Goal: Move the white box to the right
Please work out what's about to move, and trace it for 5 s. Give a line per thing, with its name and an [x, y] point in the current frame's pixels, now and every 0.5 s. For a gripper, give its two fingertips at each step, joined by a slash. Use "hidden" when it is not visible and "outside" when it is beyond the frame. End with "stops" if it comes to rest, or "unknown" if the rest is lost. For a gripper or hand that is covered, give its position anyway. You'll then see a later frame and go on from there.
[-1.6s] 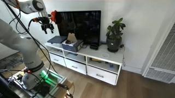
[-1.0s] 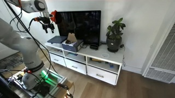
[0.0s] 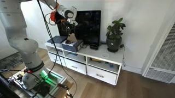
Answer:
gripper: [69, 36]/[67, 34] [70, 37]/[68, 34] [72, 38]/[72, 35] [75, 40]/[77, 37] [75, 40]/[78, 37] [75, 41]/[77, 38] [75, 42]/[78, 39] [75, 42]/[78, 40] [75, 42]/[78, 40] [75, 43]/[77, 41] [76, 42]/[76, 42]

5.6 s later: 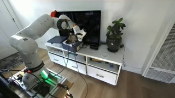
white cardboard box: [70, 43] [71, 42] [71, 40] [71, 39] [71, 39] [71, 39] [74, 41] [77, 43] [79, 45] [81, 46] [84, 45]
dark blue shoebox: [73, 46] [73, 46] [73, 46] [72, 46] [72, 46] [72, 46] [72, 46] [72, 46] [71, 47] [70, 52] [66, 67]
gripper: [76, 43]/[76, 43] [76, 42]/[77, 42] [76, 40]/[76, 40] [75, 37]/[75, 37] [75, 36]/[76, 36] [77, 37]/[77, 37] [81, 39]/[81, 39] [83, 40]/[83, 40] [83, 42]/[84, 42] [87, 44]/[87, 44] [91, 44]/[91, 44]

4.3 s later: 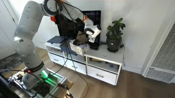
white cardboard box: [80, 46] [83, 45] [86, 45] [86, 46] [88, 48] [89, 48] stops
dark blue shoebox: [71, 48] [67, 62] [63, 74] [59, 72] stops
gripper: [86, 44]/[86, 44] [90, 45]/[90, 44] [92, 44]/[92, 44] [92, 44]/[92, 44] [93, 47]/[93, 47] [94, 47]/[94, 47] [95, 46]/[96, 46] [95, 45]/[98, 43] [98, 44]/[101, 42] [95, 42]/[97, 39] [92, 40]/[91, 38]

